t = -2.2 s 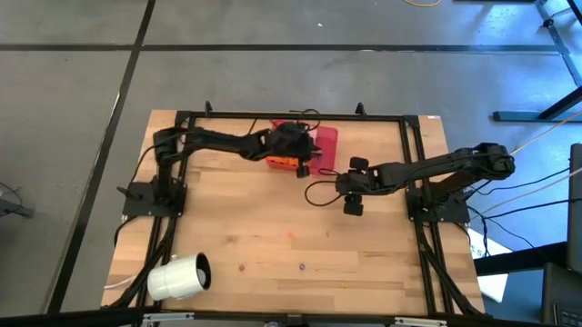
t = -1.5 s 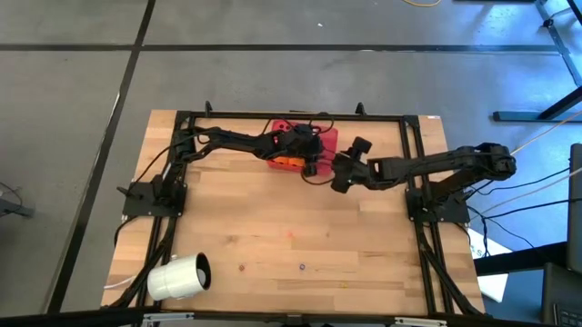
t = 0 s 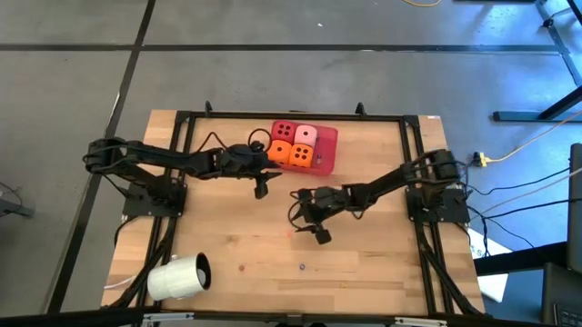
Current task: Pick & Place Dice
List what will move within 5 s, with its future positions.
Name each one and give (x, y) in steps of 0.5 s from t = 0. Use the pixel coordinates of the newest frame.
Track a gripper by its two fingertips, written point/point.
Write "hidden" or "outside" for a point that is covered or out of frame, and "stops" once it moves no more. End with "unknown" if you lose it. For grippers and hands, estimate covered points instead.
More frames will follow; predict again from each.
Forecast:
small orange die: (290, 235) (290, 235) (290, 235) (287, 220) hidden hidden hidden hidden (319, 156) stops
robot's right gripper: (295, 231)/(291, 221) (289, 245)/(283, 237) (288, 241)/(283, 234) (285, 226)/(283, 223) (311, 153)/(312, 149) (322, 152)/(323, 148) (321, 149)/(322, 143) (319, 149)/(320, 141) (323, 142)/(323, 133) (339, 224)/(335, 214) (347, 258)/(341, 249)

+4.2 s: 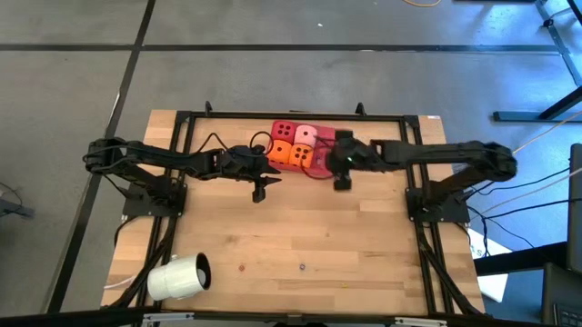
robot's right gripper: (325, 164)/(326, 154) (346, 250)/(340, 240) (344, 263)/(340, 253) (346, 288)/(338, 280) (342, 291)/(337, 287) (337, 286)/(333, 282) (328, 273)/(325, 270) (323, 265)/(320, 262) (322, 263)/(318, 259) (320, 261)/(318, 259) (319, 255)/(317, 253)

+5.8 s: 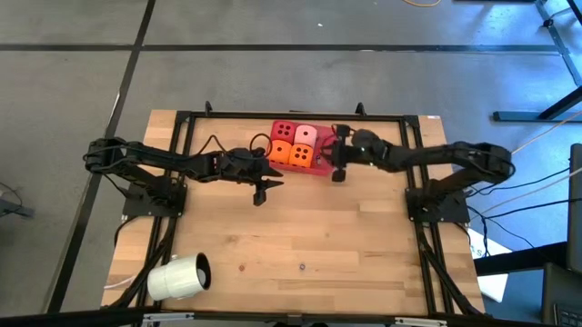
robot's left gripper: (284, 180)/(284, 186) (284, 179)/(285, 185) (284, 185)/(284, 191) (284, 187)/(284, 193) (283, 189)/(283, 195) (283, 192)/(283, 198) (286, 203)/(285, 210) (286, 204)/(285, 211) (283, 203)/(282, 210) (271, 208)/(270, 215) (270, 210)/(269, 217)
robot's right gripper: (317, 154)/(317, 151) (310, 148)/(311, 144) (307, 143)/(308, 139) (301, 171)/(301, 165) (307, 232)/(304, 227) (303, 272)/(300, 266) (299, 270)/(297, 264) (303, 269)/(300, 263) (300, 261)/(299, 257) (305, 174)/(306, 171) (319, 153)/(320, 149)

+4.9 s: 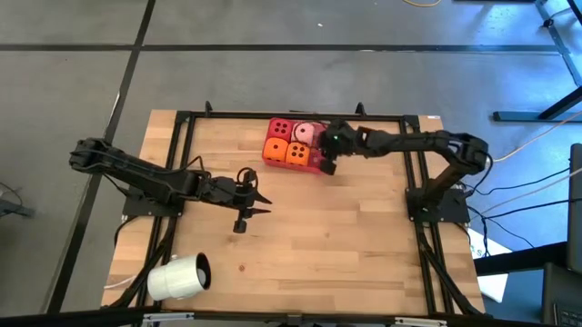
robot's left gripper: (270, 210)/(269, 217) (270, 210)/(269, 217) (270, 210)/(269, 217) (270, 210)/(269, 217) (271, 206)/(270, 212) (272, 206)/(271, 212) (271, 206)/(270, 213) (270, 206)/(270, 213) (261, 236)/(259, 242) (254, 256)/(252, 262) (257, 257)/(254, 265)
robot's right gripper: (317, 150)/(318, 147) (319, 154)/(321, 146) (316, 153)/(320, 143) (316, 153)/(317, 147) (311, 155)/(315, 141) (304, 156)/(304, 140) (306, 155)/(307, 140) (314, 159)/(315, 144) (303, 170)/(307, 156) (301, 202)/(302, 187) (301, 202)/(302, 187)

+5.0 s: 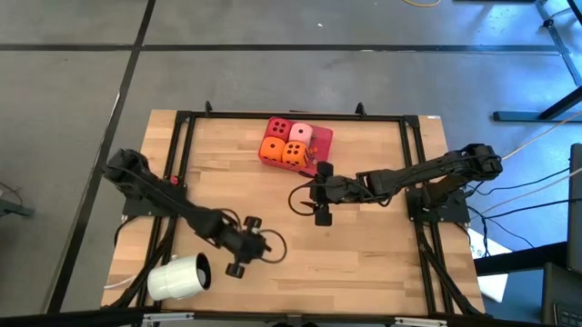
robot's left gripper: (257, 257)/(254, 265) (246, 269)/(243, 276) (243, 274)/(240, 282) (239, 274)/(238, 281) (236, 276)/(235, 281) (263, 253)/(262, 255) (307, 184)/(307, 187) (315, 149)/(315, 152) (315, 145)/(315, 151) (307, 150)/(307, 157) (305, 151)/(305, 156)
robot's right gripper: (301, 202)/(302, 187) (303, 203)/(304, 188) (303, 203)/(304, 188) (303, 203)/(305, 188) (304, 203)/(305, 189) (320, 204)/(322, 190) (348, 198)/(351, 185) (346, 191)/(352, 179) (343, 188)/(348, 175) stops

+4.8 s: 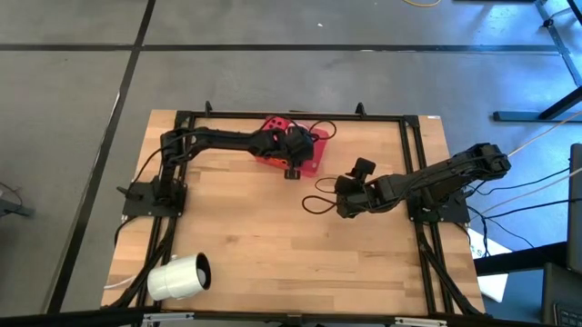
robot's left gripper: (304, 148)/(304, 154) (308, 152)/(307, 156) (290, 151)/(290, 155) (265, 155)/(266, 158) (249, 158)/(249, 161) (249, 163)/(250, 165) (247, 155)/(247, 157) (237, 153)/(237, 156) (233, 155)/(233, 157) (234, 159)/(235, 161) (234, 165)/(234, 166)
robot's right gripper: (341, 187)/(346, 174) (339, 187)/(344, 175) (332, 199)/(333, 186) (335, 196)/(334, 180) (347, 189)/(347, 174) (347, 184)/(347, 181) (350, 180)/(350, 178) (369, 194)/(368, 192) (372, 195)/(371, 193) (368, 198)/(368, 196) (368, 199)/(367, 197)

